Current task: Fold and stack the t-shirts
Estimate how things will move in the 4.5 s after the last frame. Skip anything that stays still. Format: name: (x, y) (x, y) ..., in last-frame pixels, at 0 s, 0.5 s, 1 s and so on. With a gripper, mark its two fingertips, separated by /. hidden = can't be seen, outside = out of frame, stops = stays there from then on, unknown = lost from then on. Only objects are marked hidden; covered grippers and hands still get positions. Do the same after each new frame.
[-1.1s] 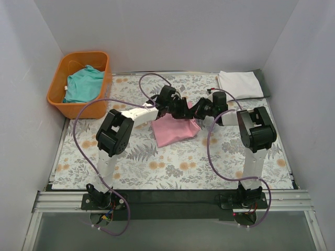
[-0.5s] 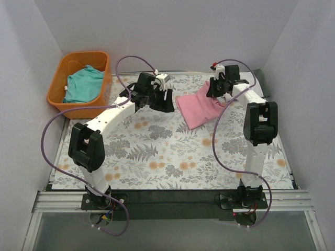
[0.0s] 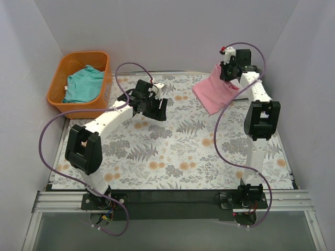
pink folded t-shirt: (215, 92) (221, 87) (228, 83) (233, 80) (237, 80) (240, 82) (242, 83) stops
robot's left gripper: (156, 116)/(166, 119) (155, 116)/(164, 119) (155, 116)/(164, 119) (155, 116)/(164, 119) (156, 118)/(165, 121) (156, 118)/(165, 122) (156, 119)/(165, 122) (154, 117)/(163, 120) (142, 104)/(157, 106) (127, 119)/(143, 121)
robot's right gripper: (221, 78)/(222, 77) (226, 72)/(227, 72) (233, 69)/(234, 69) (240, 65)/(241, 64) (248, 64)/(249, 63) (249, 71)/(250, 71) (254, 74)/(255, 73) (255, 73)/(265, 69) (242, 61)/(260, 53) (212, 119)/(225, 111)

